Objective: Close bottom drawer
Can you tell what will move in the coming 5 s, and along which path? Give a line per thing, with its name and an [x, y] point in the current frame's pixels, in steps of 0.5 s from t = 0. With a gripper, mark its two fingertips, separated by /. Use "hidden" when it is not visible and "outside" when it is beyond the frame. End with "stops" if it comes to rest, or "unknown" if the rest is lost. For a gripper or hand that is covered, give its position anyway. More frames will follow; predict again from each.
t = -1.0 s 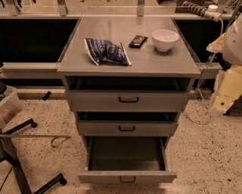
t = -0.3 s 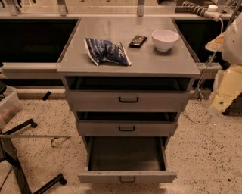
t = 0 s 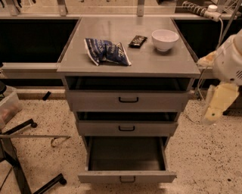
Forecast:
robot gripper with yellow fingers: [198, 63]/[206, 122] [182, 89]/[191, 139] [174, 111]/[186, 158] [173, 114]/[185, 160] [168, 128]/[181, 175] [161, 150]/[175, 189] [158, 160]/[171, 192] [156, 165]/[169, 192] [154, 170]/[166, 192] [152, 174]/[163, 192] [150, 178]/[160, 192]

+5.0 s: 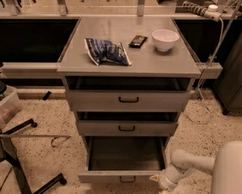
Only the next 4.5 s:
grey drawer with black handle: [127, 160] [127, 160] [127, 160] [127, 159] [127, 158] [127, 151] [126, 150] [126, 147] [126, 142] [126, 142]
robot gripper with yellow fingers: [150, 178]/[160, 192] [144, 181]/[153, 192] [140, 182]/[149, 192] [139, 179]/[148, 192] [138, 177]/[148, 192] [134, 170]/[142, 192] [134, 167]/[141, 192] [134, 162]/[139, 187] [133, 155]/[138, 180] [133, 154]/[137, 179]

